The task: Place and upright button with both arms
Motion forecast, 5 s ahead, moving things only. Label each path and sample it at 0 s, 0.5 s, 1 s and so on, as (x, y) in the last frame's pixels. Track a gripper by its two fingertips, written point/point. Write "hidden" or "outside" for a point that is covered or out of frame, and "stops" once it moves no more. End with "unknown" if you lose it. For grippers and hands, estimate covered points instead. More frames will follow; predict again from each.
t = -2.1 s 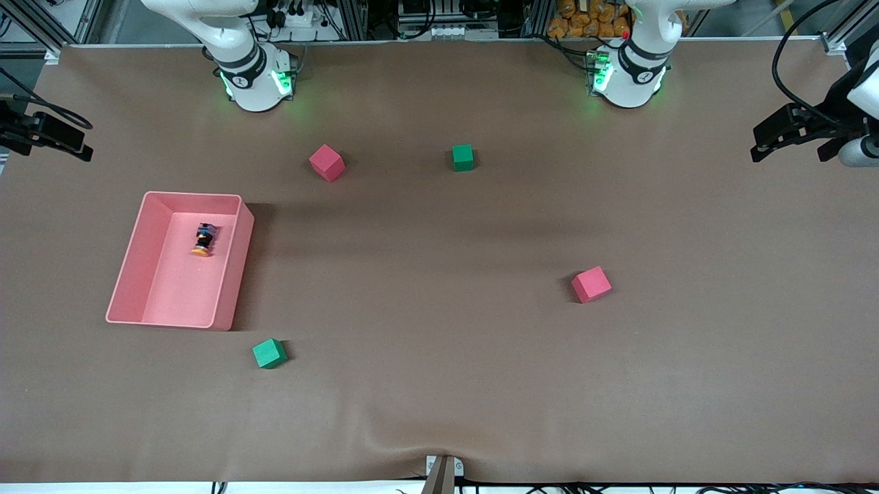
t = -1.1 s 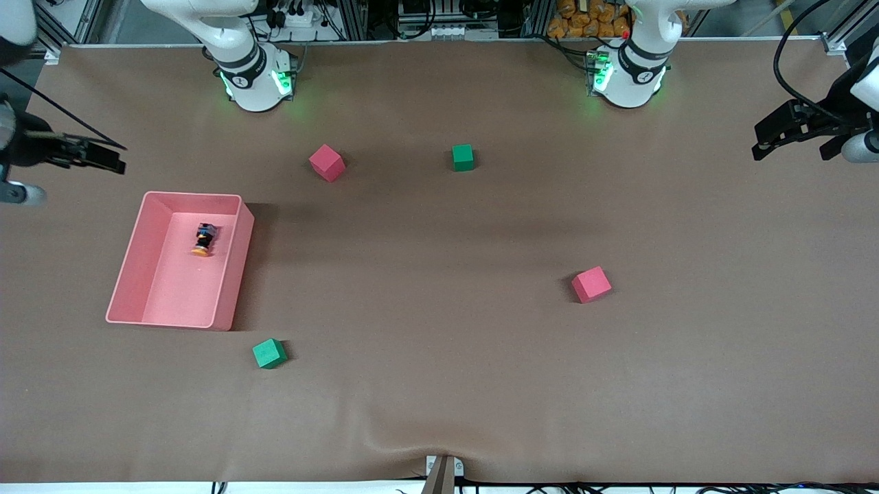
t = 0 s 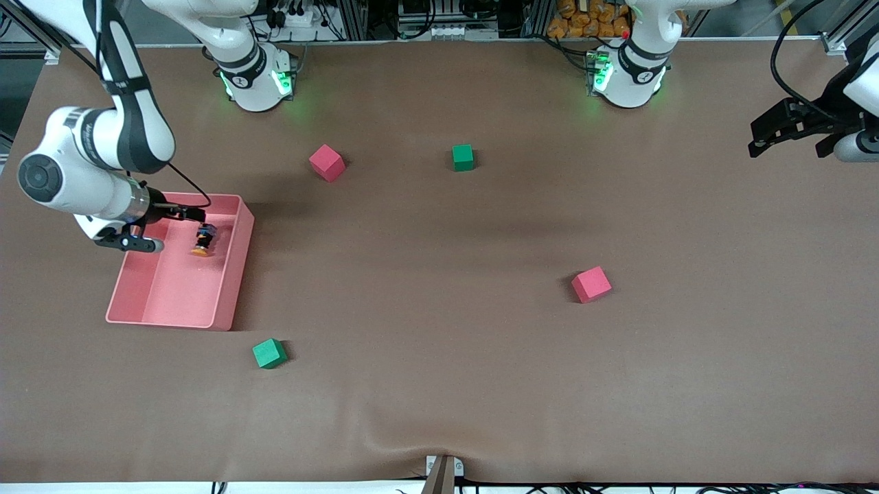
black push button with orange cap: (203, 239) (203, 239) (203, 239) (203, 239) (203, 239) (203, 241) (189, 242) (169, 244) (252, 252) (359, 264) (424, 267)
robot's left gripper: (753, 153)/(816, 152) (755, 153)/(818, 152) (764, 145)/(829, 144) (766, 145)/(831, 143) (763, 143)/(826, 143) (759, 147)/(822, 147) (761, 147)/(824, 147) (762, 146)/(826, 146) (762, 160)/(825, 160) (757, 176)/(819, 177) (759, 187)/(821, 186)
robot's right gripper: (165, 212)/(201, 217) (174, 218)/(207, 221) (186, 224)/(218, 226) (190, 226)/(223, 228) (194, 226)/(225, 228) (204, 229)/(215, 230) (191, 230)/(203, 231) (161, 226)/(175, 226) (238, 240)/(253, 237) (349, 250)/(363, 246) (417, 268)/(430, 265)

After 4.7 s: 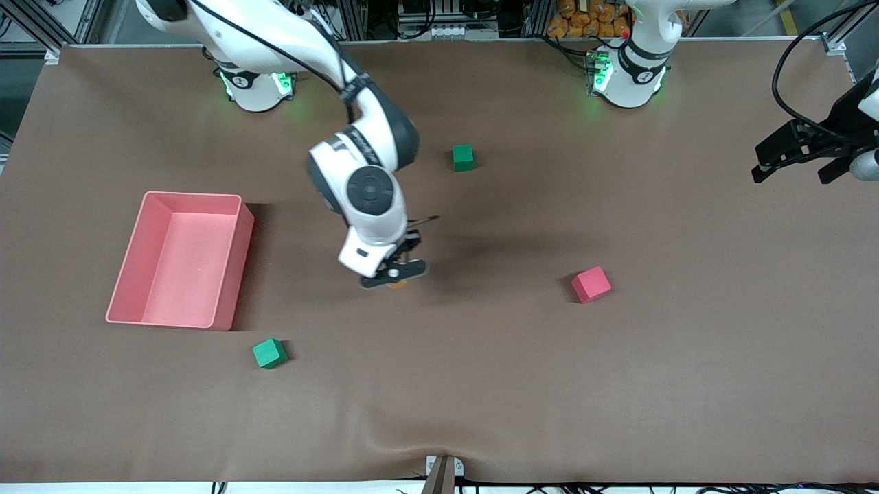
black push button with orange cap: (398, 268) (439, 267) (458, 267) (459, 268) (459, 268) (459, 268) (459, 268) (459, 268) (459, 268) (459, 268) hidden
robot's left gripper: (757, 178)/(819, 178) (754, 197)/(814, 196) (734, 217)/(792, 217) (709, 248)/(763, 247) (658, 260)/(709, 262) (581, 261)/(629, 262) (543, 250)/(587, 248) (509, 235)/(550, 234) (483, 233)/(521, 233) (453, 242)/(490, 242) (442, 250)/(477, 250)
robot's right gripper: (383, 259)/(397, 255) (430, 264)/(443, 262) (446, 259)/(465, 256) (433, 270)/(470, 265) (373, 278)/(415, 271) (272, 259)/(318, 253) (168, 220)/(215, 215) (94, 197)/(144, 189) (40, 167)/(98, 159) (40, 162)/(99, 153) (50, 159)/(108, 157)

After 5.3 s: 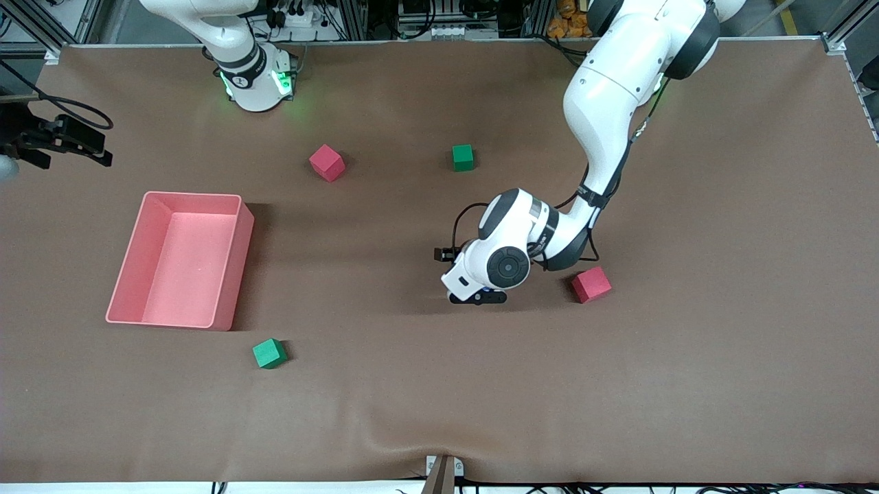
robot's left gripper: (444, 253)/(479, 253) (443, 257)/(478, 257) (445, 259)/(476, 258) (446, 259)/(474, 259) (447, 259)/(473, 259) (448, 259)/(472, 259) (452, 259)/(467, 258) (451, 260)/(463, 260) (442, 274)/(455, 271) (451, 298)/(463, 292) (454, 300)/(466, 293)

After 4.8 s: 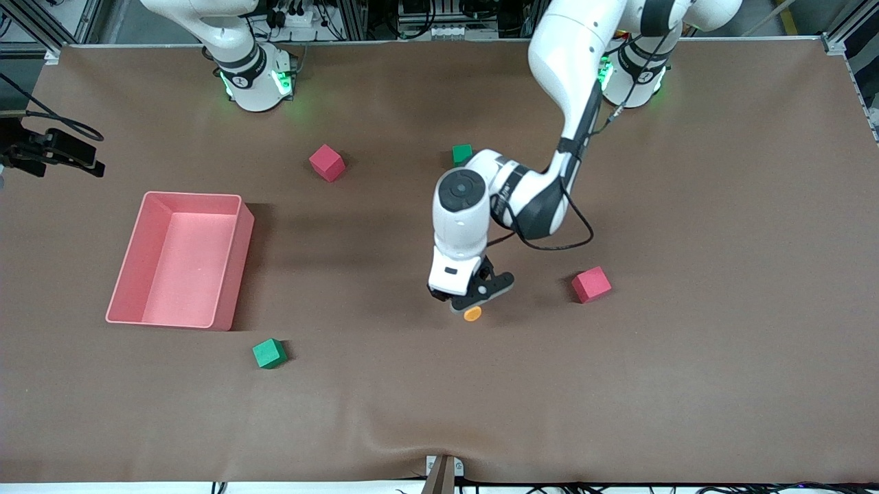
robot's left gripper: (452, 300)/(465, 294) (458, 304)/(470, 296) (460, 307)/(472, 298) (464, 301)/(476, 293) (475, 302)/(486, 294) (476, 302)/(489, 293) (450, 283)/(477, 261) (420, 253)/(454, 229) (511, 287)/(552, 258) (660, 267)/(712, 246) (730, 229)/(788, 214)
robot's right gripper: (47, 171)/(101, 171) (47, 171)/(101, 171) (47, 171)/(101, 171) (47, 171)/(101, 171) (47, 171)/(101, 171) (47, 171)/(101, 171) (50, 168)/(103, 168) (53, 163)/(107, 163) (45, 161)/(99, 162) (44, 164)/(95, 165) (30, 172)/(80, 175)

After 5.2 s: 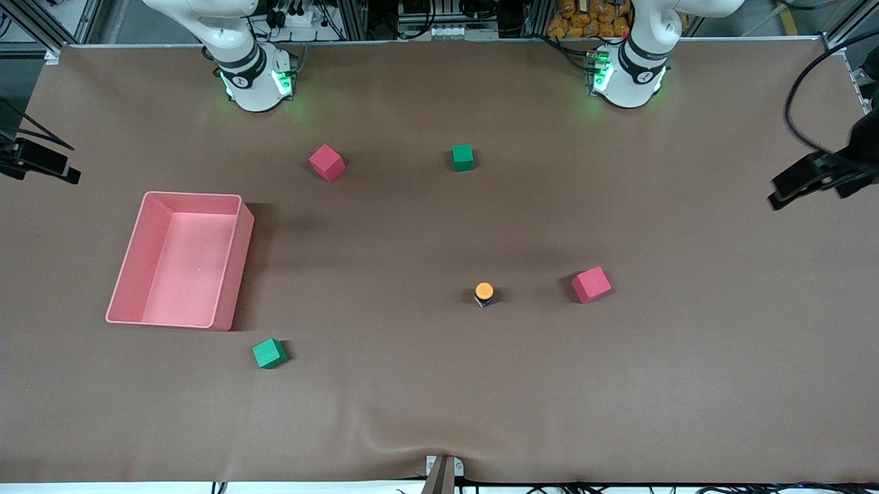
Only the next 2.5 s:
robot's left gripper: (774, 205)/(835, 193) (785, 170)/(845, 162) (800, 137)/(861, 130) (799, 136)/(861, 130) (795, 136)/(857, 131) (778, 132)/(840, 131)

